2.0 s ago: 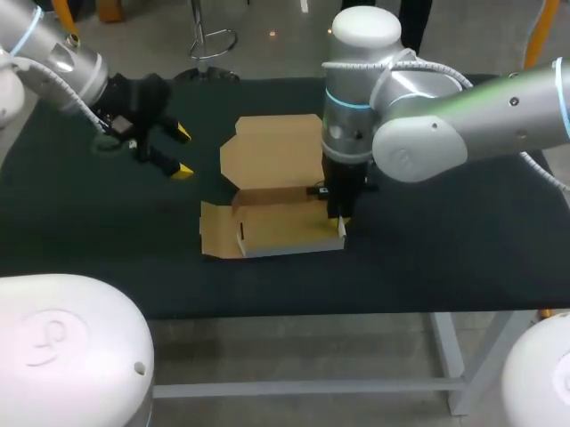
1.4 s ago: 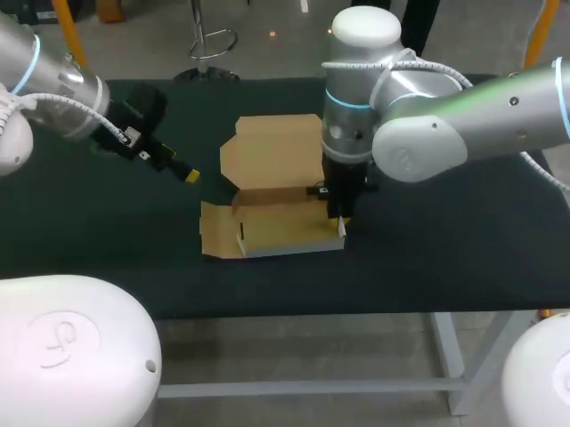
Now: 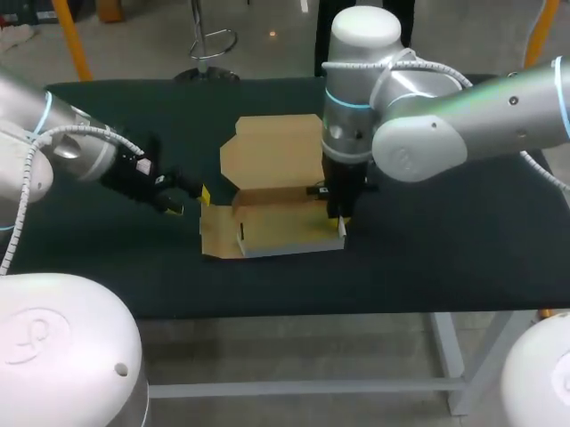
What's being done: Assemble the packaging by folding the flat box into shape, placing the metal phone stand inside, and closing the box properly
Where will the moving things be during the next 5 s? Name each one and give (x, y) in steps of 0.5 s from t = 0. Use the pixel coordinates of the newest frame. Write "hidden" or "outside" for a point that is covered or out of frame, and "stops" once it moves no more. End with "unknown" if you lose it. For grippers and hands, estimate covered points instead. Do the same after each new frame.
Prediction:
robot's left gripper: (189, 202) (195, 216) (206, 225) (212, 219) (222, 211) (234, 207) (232, 202) (207, 198) (186, 205) (182, 219) (190, 225)

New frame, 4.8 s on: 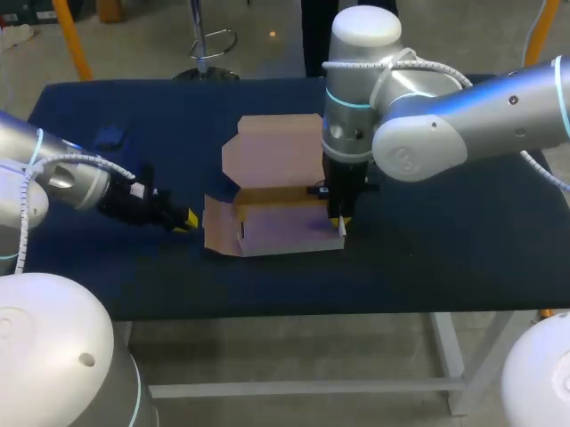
robot's left gripper: (187, 224) (196, 228) (206, 222) (218, 214) (225, 210) (230, 212) (234, 213) (238, 213) stops

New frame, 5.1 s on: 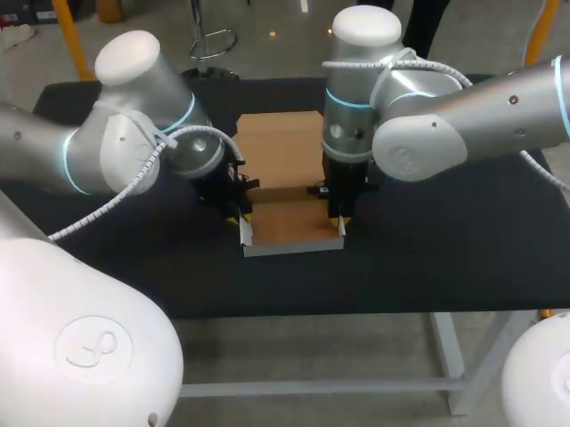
robot's left gripper: (241, 216) (241, 219) (240, 219) (242, 218) (243, 218) (242, 218) (241, 217) (235, 216) (226, 216) (226, 216) (234, 217)
robot's right gripper: (342, 221) (342, 221) (342, 221) (337, 218) (345, 216) (368, 213) (376, 208) (407, 213) (416, 223) (414, 224) (411, 224)

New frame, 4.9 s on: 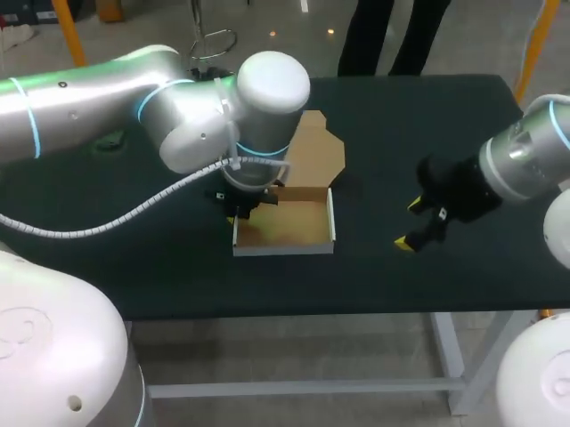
robot's left gripper: (234, 216) (234, 214) (238, 206) (222, 197) (184, 199) (159, 197) (146, 200) (141, 205) (135, 203) (128, 204) (121, 205)
robot's right gripper: (411, 224) (409, 224) (408, 223) (412, 218) (429, 214) (451, 216) (464, 212) (468, 207) (470, 203) stops

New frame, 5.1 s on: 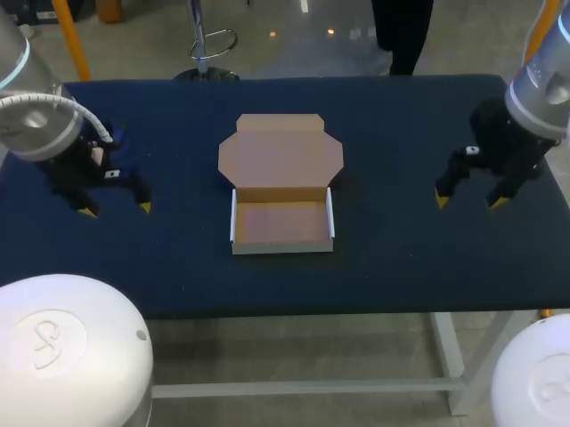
robot's left gripper: (118, 206) (114, 209) (111, 212) (108, 209) (108, 208) (101, 204) (102, 200) (102, 190) (99, 183) (97, 177) (99, 170)

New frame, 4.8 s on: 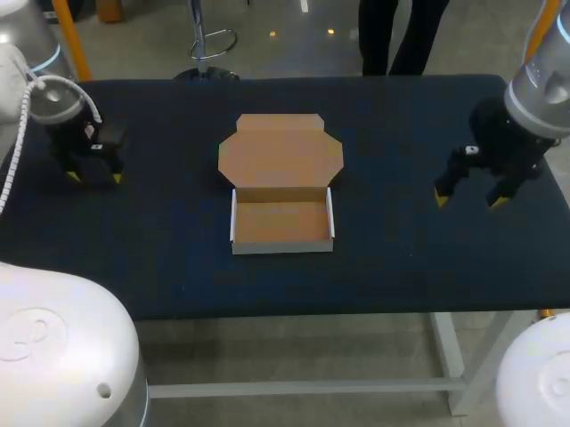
robot's left gripper: (97, 174) (99, 166) (100, 160) (101, 154) (103, 149) (105, 146) (108, 142) (111, 138) (110, 136) stops

